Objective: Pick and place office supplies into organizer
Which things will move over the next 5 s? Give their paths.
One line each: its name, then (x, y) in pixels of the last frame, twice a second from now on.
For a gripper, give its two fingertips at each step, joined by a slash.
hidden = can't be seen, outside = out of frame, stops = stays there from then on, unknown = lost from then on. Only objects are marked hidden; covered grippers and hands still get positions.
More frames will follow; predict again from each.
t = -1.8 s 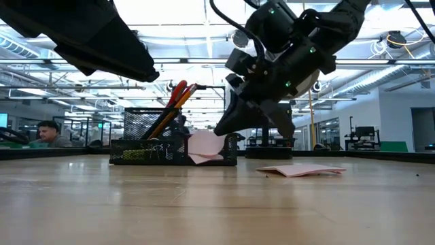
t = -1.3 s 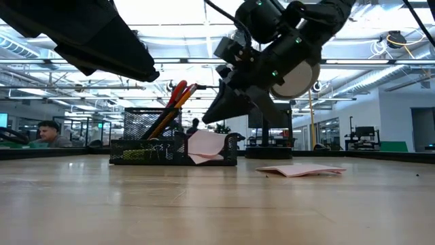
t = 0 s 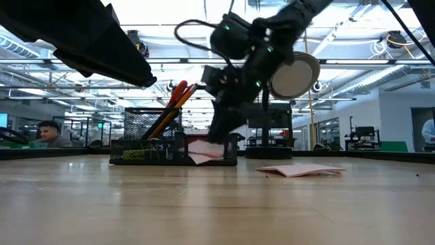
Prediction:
pink sticky note pad: (300, 169) (300, 169) (300, 169) (300, 169) (300, 169) (300, 169) (302, 172) (299, 176) (298, 178) (301, 177) (307, 177)
robot's left gripper: (150, 78)/(145, 69) (145, 86)/(140, 79) (146, 86)/(141, 79) (146, 86)/(141, 79) (146, 86)/(141, 79) (146, 85)/(142, 77) (150, 81)/(146, 72) (151, 80)/(147, 71) (194, 79)/(194, 68) (257, 109)/(264, 101) (251, 162)/(257, 160)
robot's right gripper: (212, 140)/(212, 140) (210, 135)/(210, 135) (210, 157)/(210, 157) (210, 153)/(210, 153) (208, 118)/(208, 118) (264, 83)/(264, 83) (297, 155)/(288, 146) (288, 155)/(280, 150) (335, 118)/(301, 99) (348, 187)/(307, 149) (329, 187)/(299, 154)

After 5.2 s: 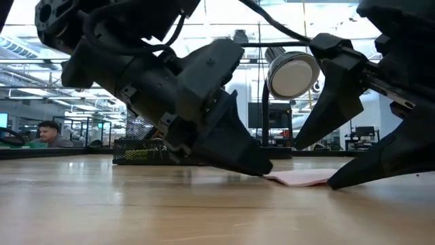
pink sticky note pad: (309, 177) (307, 173) (304, 172) (301, 172) (297, 173) (298, 174) (302, 167) (304, 156) (315, 121) (251, 106) (217, 109)
robot's left gripper: (262, 170)/(270, 168) (264, 178)/(271, 175) (263, 179)/(270, 176) (282, 131)/(290, 126) (263, 150)/(269, 150) (268, 175)/(274, 176) (273, 180)/(281, 180) (272, 181)/(279, 182) (211, 162)/(212, 164) (119, 118)/(105, 118) (14, 103)/outside
robot's right gripper: (329, 188)/(300, 155) (314, 188)/(296, 166) (305, 174)/(304, 173) (316, 155)/(313, 151) (342, 169)/(335, 163) (335, 192)/(312, 164) (322, 192)/(306, 171) (323, 180)/(319, 175) (312, 124)/(312, 123) (246, 93)/(246, 93) (213, 112)/(213, 112)

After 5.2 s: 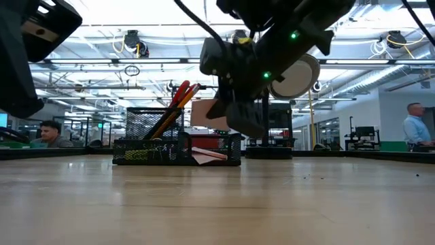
pink sticky note pad: (209, 153) (209, 153) (209, 153) (216, 154) (219, 154) stops
pink sticky note pad: (212, 114) (208, 125) (207, 135) (213, 141) (217, 144) (222, 146) (222, 151) stops
black mesh desk organizer: (175, 142) (175, 142) (175, 142) (181, 142) (183, 142) stops
robot's left gripper: (14, 103)/outside (27, 104)/outside (31, 102)/outside (40, 102)/outside (46, 102)/(4, 101) (46, 102)/(4, 100) (46, 101)/(4, 98) (46, 100)/(4, 97) (55, 102)/(18, 99) (152, 85)/(143, 82) (201, 92)/(207, 82)
robot's right gripper: (213, 115)/(213, 115) (209, 124)/(209, 124) (208, 134)/(208, 134) (212, 144)/(212, 144) (214, 152)/(213, 150) (213, 148)/(210, 138) (210, 116)/(208, 109) (219, 125)/(219, 124) (230, 143)/(230, 143) (226, 76)/(226, 76) (268, 3)/(268, 3)

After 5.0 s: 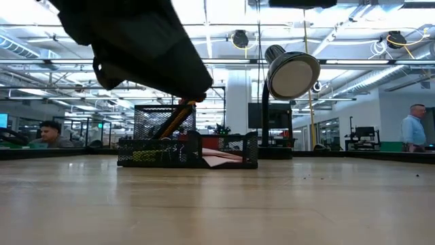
robot's left gripper: (201, 92)/(207, 82) (212, 87)/(221, 73) (224, 74)/(231, 63) (271, 35)/(274, 31) outside outside (84, 5)/(84, 5) (89, 1)/(89, 1) (119, 30)/(119, 30) (104, 39)/(104, 39) (89, 50)/(89, 50)
robot's right gripper: (268, 3)/(268, 3) outside outside outside outside (315, 42)/(315, 42) (315, 40)/(315, 40) (313, 43)/(313, 43) (308, 45)/(308, 45) (328, 46)/(328, 46) (338, 47)/(338, 47)

